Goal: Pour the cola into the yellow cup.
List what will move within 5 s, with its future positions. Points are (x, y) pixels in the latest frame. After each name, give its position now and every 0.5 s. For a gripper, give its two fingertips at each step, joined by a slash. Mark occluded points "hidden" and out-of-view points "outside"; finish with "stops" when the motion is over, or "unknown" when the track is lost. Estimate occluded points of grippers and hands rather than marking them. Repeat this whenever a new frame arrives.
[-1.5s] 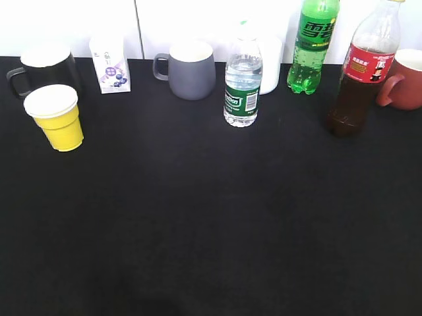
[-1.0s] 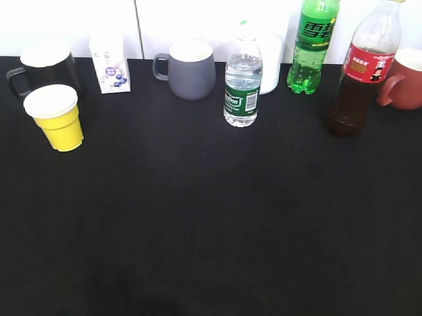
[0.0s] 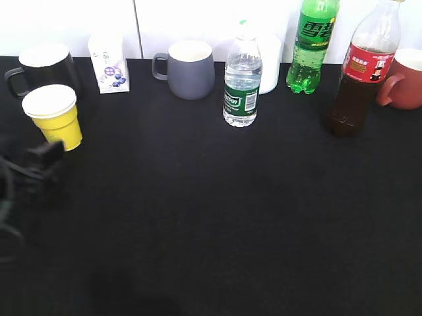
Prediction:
yellow paper cup: (57, 117) (71, 109) (86, 101) (130, 116) (132, 114) (132, 114) (132, 114) (131, 111) (131, 111) (131, 111) (180, 125)
cola bottle with red label: (365, 70) (365, 70) (365, 70) (365, 70) (365, 70) (365, 70) (365, 70) (366, 68) (364, 67) (363, 65) (367, 43)
robot's left gripper: (20, 146)/(57, 147) (62, 125)/(95, 126) (98, 132)/(117, 139) (156, 126)/(172, 144) (158, 123)/(174, 141) (157, 122)/(173, 141) (157, 122)/(173, 140) (158, 120)/(174, 138) (158, 119)/(174, 138) (158, 120)/(174, 138) (200, 135)/(215, 159)
robot's right gripper: outside outside outside outside outside (360, 108)/(401, 105) (337, 106)/(374, 102) (335, 93)/(368, 89) (331, 89)/(362, 85) (336, 88)/(357, 85) (334, 68)/(356, 58)

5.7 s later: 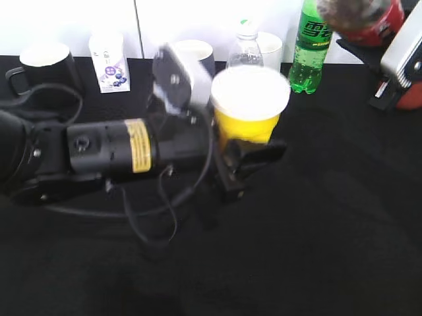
yellow paper cup: (249, 113) (253, 109) (255, 113) (260, 123) (259, 125) (256, 126) (209, 105) (163, 85) (128, 72) (130, 82) (132, 91)
cola bottle with red label: (366, 20) (357, 28) (353, 36) (351, 39) (350, 40) (350, 41) (358, 30) (367, 20) (373, 12) stops
robot's left gripper: (256, 127)/(276, 149) (266, 125)/(285, 149) (265, 125)/(285, 149) (269, 137)/(287, 164) (264, 141)/(281, 167) (263, 141)/(281, 167) (262, 133)/(281, 157) (190, 81)/(208, 94) (138, 86)/(157, 94) (143, 104)/(161, 110) (138, 108)/(161, 115)
robot's right gripper: (345, 39)/(365, 8) (356, 32)/outside (359, 32)/outside (360, 31)/outside (361, 31)/outside (361, 31)/outside (346, 30)/(369, 3) (345, 22)/(369, 12) stops

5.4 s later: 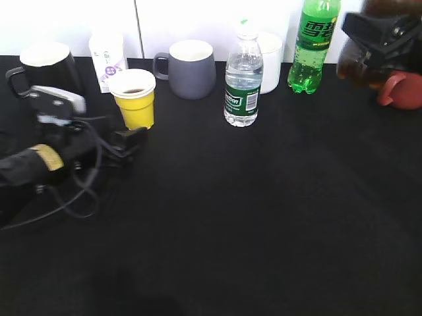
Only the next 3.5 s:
cola bottle with red label: (376, 11) (360, 59) (351, 68) stops
robot's left gripper: (114, 125)/(143, 133) (103, 124)/(131, 134) (103, 123)/(131, 134) (83, 139)/(114, 150) outside/(27, 110) outside stops
robot's right gripper: (352, 21)/(375, 16) (326, 88)/(345, 84) (315, 107)/(349, 100) (349, 134)/(389, 127) (400, 102)/outside outside stops

